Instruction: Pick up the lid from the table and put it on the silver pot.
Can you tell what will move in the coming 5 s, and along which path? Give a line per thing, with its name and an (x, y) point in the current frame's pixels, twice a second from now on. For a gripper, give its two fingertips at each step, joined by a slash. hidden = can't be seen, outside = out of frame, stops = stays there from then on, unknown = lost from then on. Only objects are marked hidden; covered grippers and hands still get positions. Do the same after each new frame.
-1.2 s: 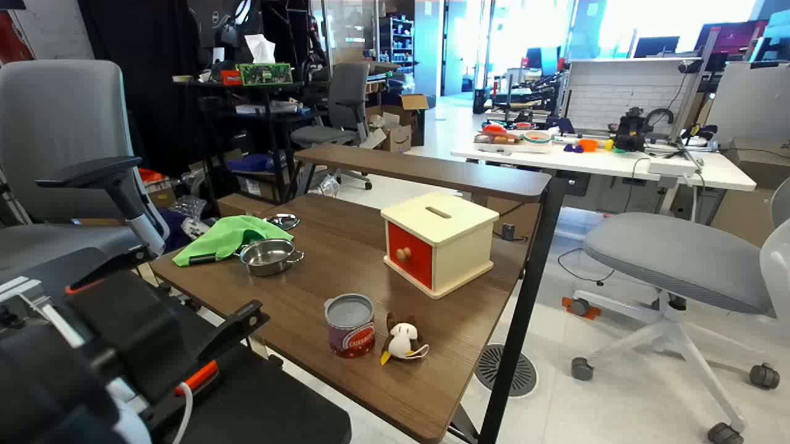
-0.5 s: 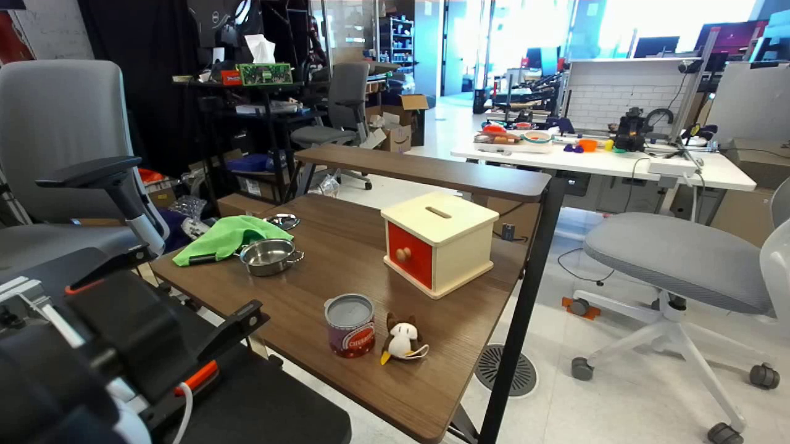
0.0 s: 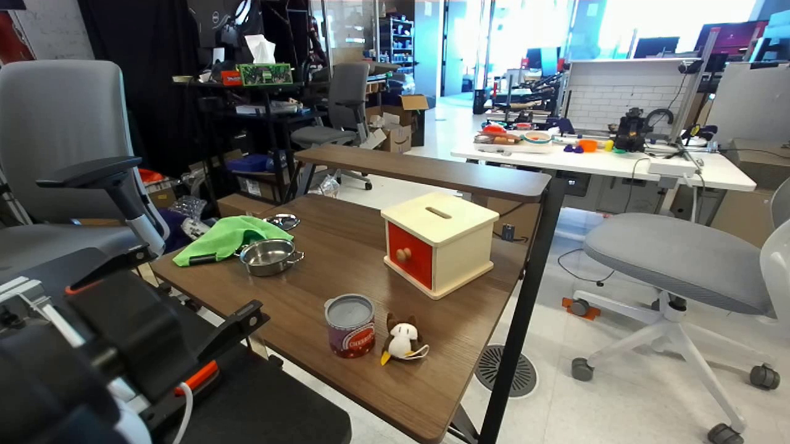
round silver lid: (281, 222) (281, 222) (281, 222) (281, 222) (281, 222) (281, 222) (281, 222) (283, 220) (287, 213) (291, 206) (283, 216)
gripper: outside (197, 74)/(179, 63) (230, 157)/(216, 143) (257, 193)/(239, 183) (279, 201)/(260, 193) (283, 214)/(264, 206) (284, 222)/(265, 215) (280, 224)/(272, 221) (280, 223)/(276, 221) (290, 208)/(285, 207) (282, 198)/(277, 198)

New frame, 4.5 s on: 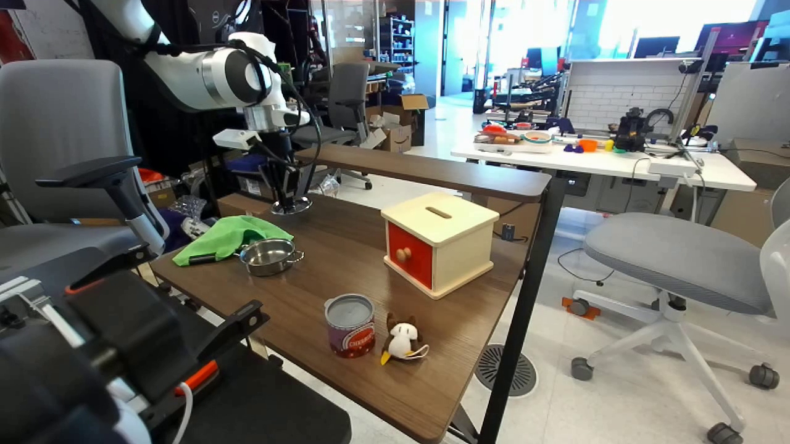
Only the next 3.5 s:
round silver lid: (291, 206) (283, 217) (274, 228) (269, 237) (273, 242) (264, 248) stops
gripper: (290, 206)/(286, 205) (280, 199)/(276, 198) (268, 218)/(263, 217) (267, 240)/(263, 239) (272, 243)/(267, 241) (261, 246)/(256, 244) (259, 248)/(255, 246) (266, 248)/(261, 246)

